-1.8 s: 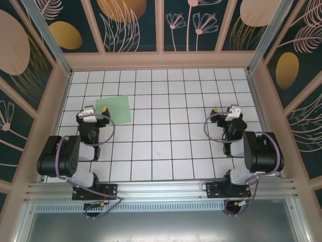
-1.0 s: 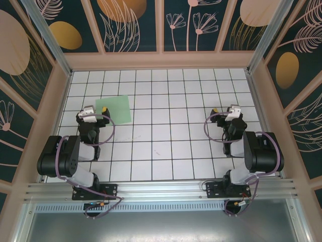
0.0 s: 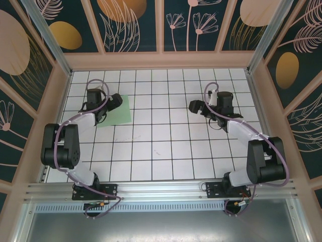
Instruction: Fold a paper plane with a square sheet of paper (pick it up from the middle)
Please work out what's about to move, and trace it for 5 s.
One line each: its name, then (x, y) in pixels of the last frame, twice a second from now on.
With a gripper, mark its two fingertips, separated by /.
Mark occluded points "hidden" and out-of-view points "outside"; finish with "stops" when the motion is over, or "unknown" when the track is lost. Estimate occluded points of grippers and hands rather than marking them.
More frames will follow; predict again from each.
green square paper: (113, 110) (132, 116) (150, 121) (162, 126) (168, 129) (168, 129) (170, 130) (176, 129) stops
robot's left gripper: (105, 105)/(118, 98) (115, 115)/(128, 109) (144, 123)/(158, 118) (168, 132)/(181, 126) (137, 113)/(150, 104) (121, 120)/(135, 111) (122, 121)/(136, 113) (123, 122)/(138, 114) (121, 121)/(137, 114) stops
robot's right gripper: (191, 105)/(204, 108) (188, 107)/(201, 111) (194, 109)/(208, 114) (200, 109)/(214, 116) (175, 114)/(187, 117) (158, 126)/(171, 127) (163, 136)/(176, 135) (174, 129)/(188, 127) (167, 125)/(183, 127) (168, 126)/(183, 129) (167, 123)/(183, 125)

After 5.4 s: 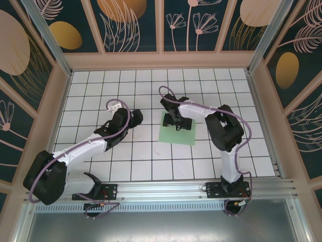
green square paper: (177, 128) (177, 127) (176, 127) (169, 125) (169, 125) (175, 128) (180, 130) stops
robot's left gripper: (122, 119)/(137, 113) (122, 119)/(138, 113) (123, 120)/(138, 113) (123, 119)/(139, 113) (131, 118)/(146, 113) (144, 119)/(158, 115) (150, 119)/(163, 115) (157, 123)/(170, 119) (163, 123)/(172, 120) (167, 123)/(172, 121) (168, 123)/(172, 121)
robot's right gripper: (170, 125)/(186, 127) (170, 125)/(183, 127) (171, 125)/(181, 126) (166, 121)/(174, 123) (169, 118)/(175, 122) (176, 125)/(184, 129) (182, 128)/(193, 132) stops

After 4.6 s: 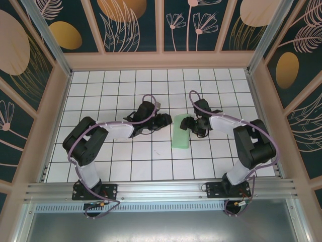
robot's left gripper: (167, 123)/(172, 121) (168, 123)/(172, 121) (168, 123)/(172, 121) (169, 123)/(172, 121) (174, 121)/(175, 121) (175, 125)/(176, 125) stops
robot's right gripper: (183, 128)/(195, 133) (183, 128)/(195, 133) (182, 128)/(194, 132) (182, 129)/(195, 133) (182, 129)/(195, 133) (182, 129)/(195, 133) (182, 129)/(195, 133) (182, 129)/(195, 133) (181, 128)/(194, 132) (183, 121)/(185, 122) (184, 129)/(185, 130)

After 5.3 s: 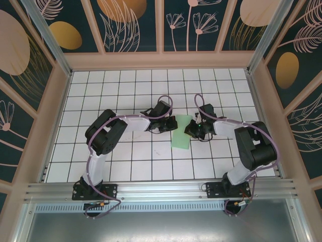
robot's right gripper: (185, 132)/(186, 133) (185, 133)/(187, 134) (186, 127)/(187, 128) (188, 130)/(189, 131) (187, 121)/(188, 122) (188, 122)/(189, 123) (188, 117)/(190, 118) (190, 114)/(191, 115) (190, 116)/(191, 117) (192, 112)/(193, 114) (186, 136)/(188, 137)

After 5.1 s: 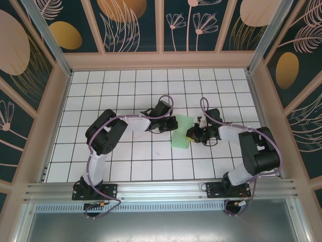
robot's left gripper: (176, 127)/(177, 127) (176, 127)/(177, 127) (176, 127)/(177, 127) (176, 127)/(177, 127) (176, 127)/(177, 127) (173, 126)/(178, 125) (169, 127)/(177, 125) (170, 128)/(177, 126) (170, 128)/(177, 126) (171, 128)/(177, 126) (172, 129)/(178, 127)
robot's right gripper: (186, 136)/(187, 137) (187, 137)/(189, 138) (184, 140)/(185, 141) (185, 142)/(186, 144) (185, 148)/(187, 149) (188, 133)/(192, 136) (189, 132)/(194, 135) (188, 128)/(190, 129) (188, 129)/(191, 131) stops

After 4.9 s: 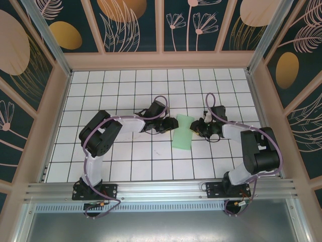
robot's right gripper: (190, 128)/(192, 130) (190, 128)/(192, 130) (189, 128)/(192, 130) (189, 136)/(191, 137) (190, 139)/(192, 141) (188, 146)/(190, 147) (188, 146)/(190, 147) (189, 137)/(191, 138) (189, 133)/(190, 135) (191, 121)/(192, 123) (191, 124)/(192, 126)

